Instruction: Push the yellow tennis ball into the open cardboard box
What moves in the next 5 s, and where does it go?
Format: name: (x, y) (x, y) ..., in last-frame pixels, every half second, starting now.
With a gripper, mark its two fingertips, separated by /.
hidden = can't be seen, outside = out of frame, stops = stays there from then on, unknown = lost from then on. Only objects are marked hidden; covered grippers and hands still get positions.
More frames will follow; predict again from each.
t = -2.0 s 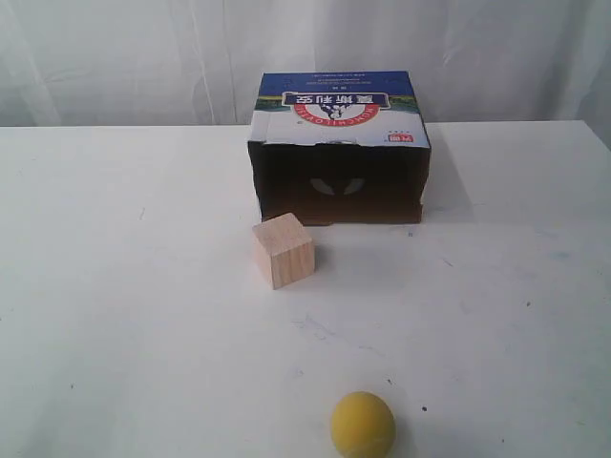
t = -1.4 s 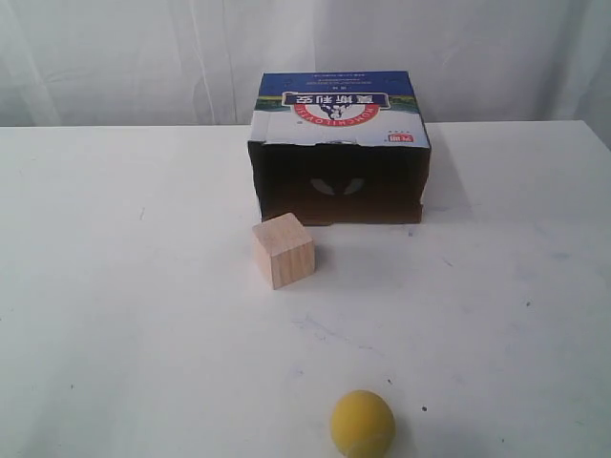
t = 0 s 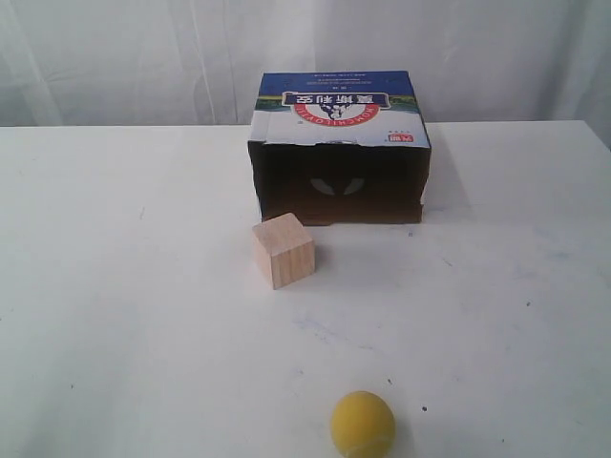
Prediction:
yellow tennis ball: (363, 425) (363, 425) (363, 425) (363, 425) (363, 425) (362, 419) (362, 381) (368, 317) (375, 286) stops
robot's right gripper: outside (600, 97)/(600, 97) outside (482, 283)/(482, 283) (353, 372)/(353, 372) (334, 409)/(334, 409) (335, 336)/(335, 336) (323, 274)/(323, 274) (353, 252)/(353, 252) (357, 178)/(357, 178) (351, 273)/(351, 273)

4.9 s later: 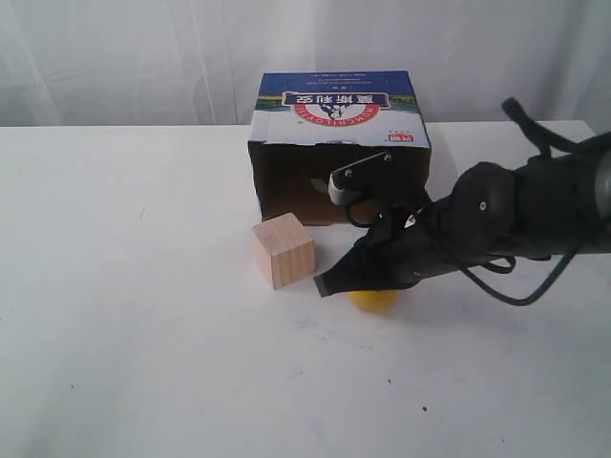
yellow tennis ball: (373, 287) (373, 274) (371, 268) (368, 265) (367, 257) (365, 250) (363, 243) (353, 238) (335, 224) (345, 207) (354, 191)
robot's right gripper: (352, 272)/(352, 272) (354, 242)/(354, 242) (356, 213)/(356, 213) (356, 234)/(356, 234) (355, 216)/(355, 216) (358, 229)/(358, 229) (366, 207)/(366, 207) (356, 215)/(356, 215) (330, 207)/(330, 207) (330, 206)/(330, 206) (346, 254)/(346, 254)

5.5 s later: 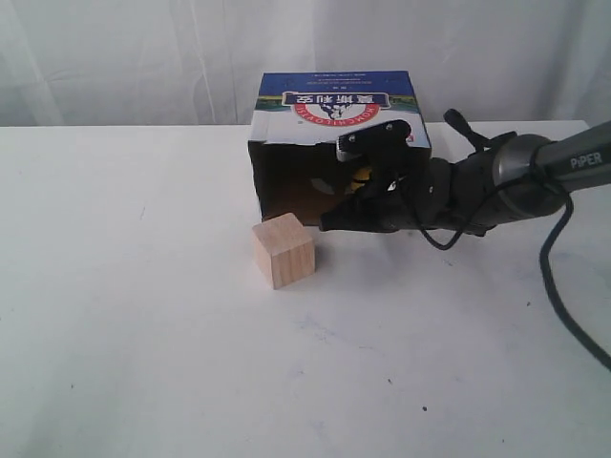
yellow tennis ball: (364, 174) hidden (338, 143) (326, 145) (307, 148) (299, 146) (301, 141) (301, 139) (302, 138) (296, 139) (287, 141)
robot's right gripper: (357, 210)/(357, 210) (358, 244)/(358, 244) (387, 248)/(387, 248) (447, 286)/(447, 286) outside outside outside outside outside stops

